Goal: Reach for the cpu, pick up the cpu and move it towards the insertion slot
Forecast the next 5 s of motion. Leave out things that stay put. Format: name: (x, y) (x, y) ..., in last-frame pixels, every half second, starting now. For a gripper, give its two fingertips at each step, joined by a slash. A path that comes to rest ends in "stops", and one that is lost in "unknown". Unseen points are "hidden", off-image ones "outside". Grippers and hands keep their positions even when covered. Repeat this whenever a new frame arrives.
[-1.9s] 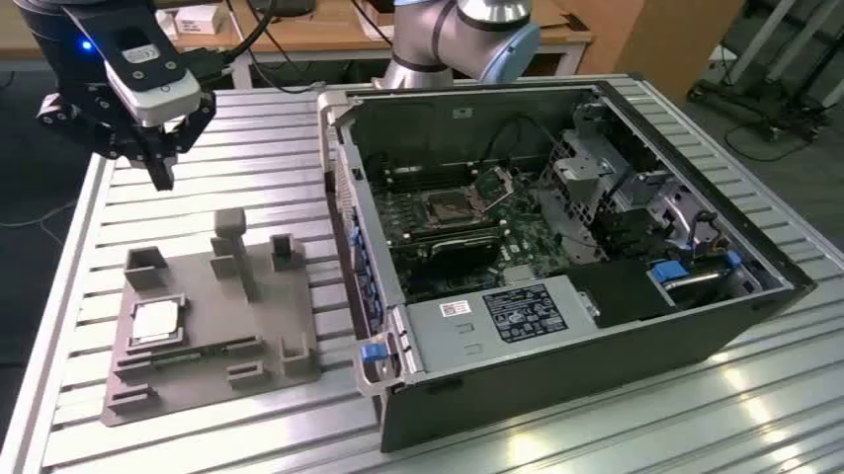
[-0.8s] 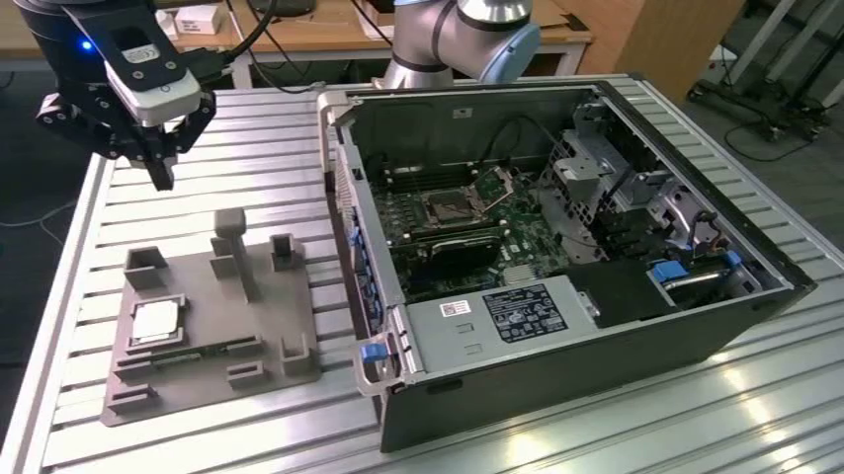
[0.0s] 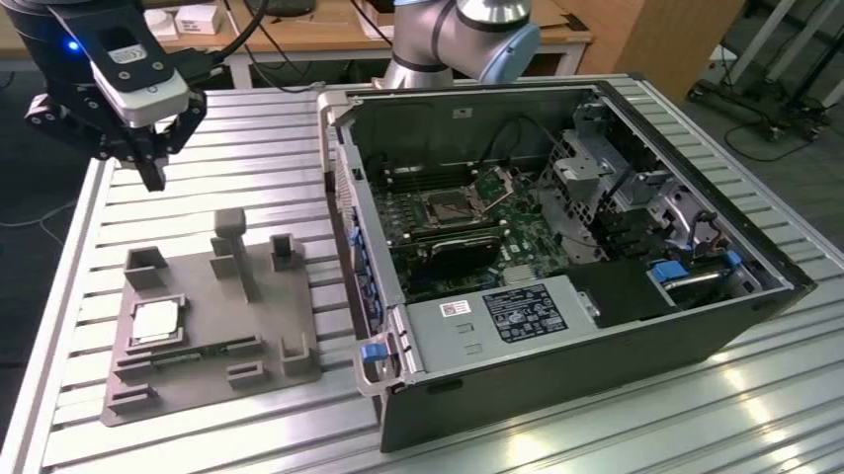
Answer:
gripper: (159, 181)/(159, 181) (147, 182)/(146, 182) (134, 183)/(134, 183) (133, 184)/(132, 184) (133, 184)/(132, 184) (133, 185)/(132, 186) (126, 190)/(126, 190) (116, 195)/(115, 195) (111, 205)/(110, 205) stops

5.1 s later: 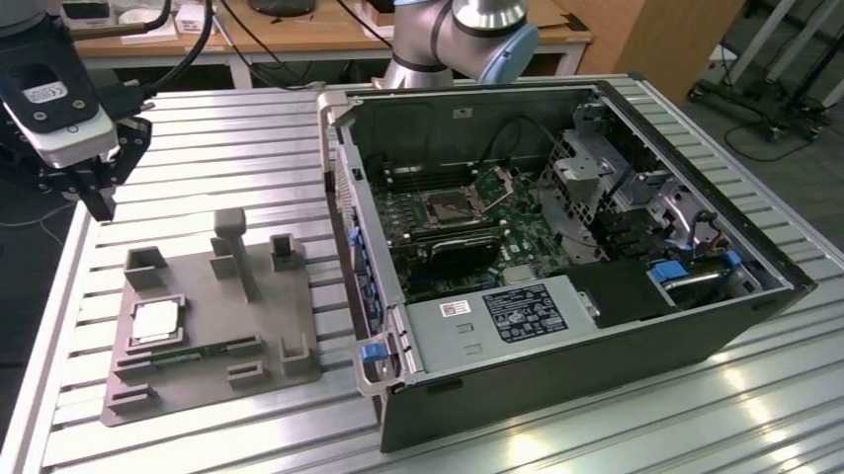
gripper: (108, 209)/(108, 209) (108, 209)/(108, 209) (112, 209)/(104, 210) (113, 209)/(103, 210) (117, 208)/(99, 211) (122, 209)/(94, 212) (127, 214)/(91, 218) (132, 221)/(87, 227) (139, 229)/(85, 236) stops

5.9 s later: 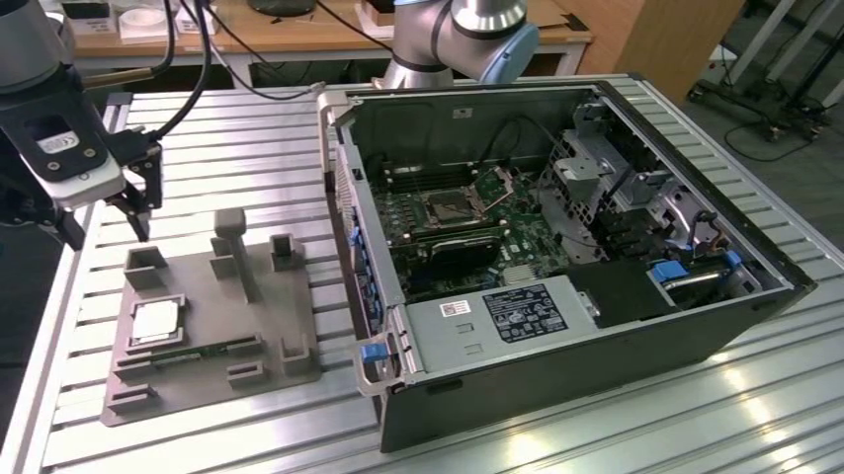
gripper: (143, 231)/(83, 238) (146, 235)/(86, 243) (147, 239)/(88, 246) (147, 239)/(88, 246) (148, 240)/(89, 248) (148, 242)/(89, 249) (149, 243)/(89, 250) (149, 244)/(91, 252) (151, 247)/(92, 254) stops

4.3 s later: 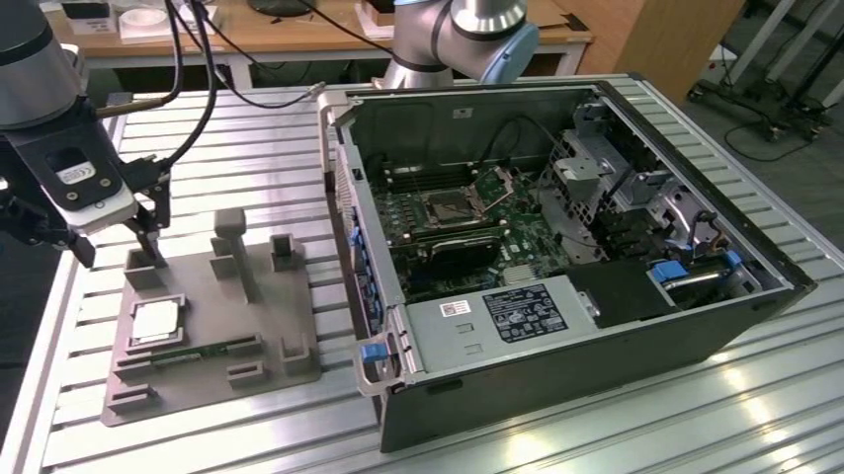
gripper: (151, 248)/(93, 256) (153, 251)/(95, 258) (154, 252)/(96, 260) (154, 253)/(97, 261) (156, 255)/(99, 263) (157, 258)/(101, 266) (159, 261)/(103, 268) (160, 263)/(105, 271) stops

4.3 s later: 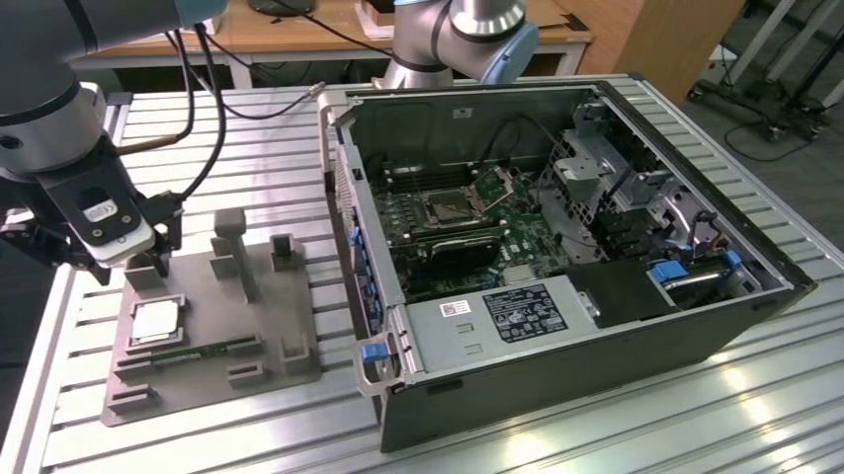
gripper: (162, 267)/(108, 275) (163, 268)/(109, 276) (163, 268)/(109, 276) (164, 271)/(110, 279) (164, 275)/(110, 283) (165, 280)/(111, 288) (166, 286)/(112, 295) (169, 291)/(116, 300) (170, 296)/(118, 305) (175, 300)/(117, 310) (178, 306)/(120, 317)

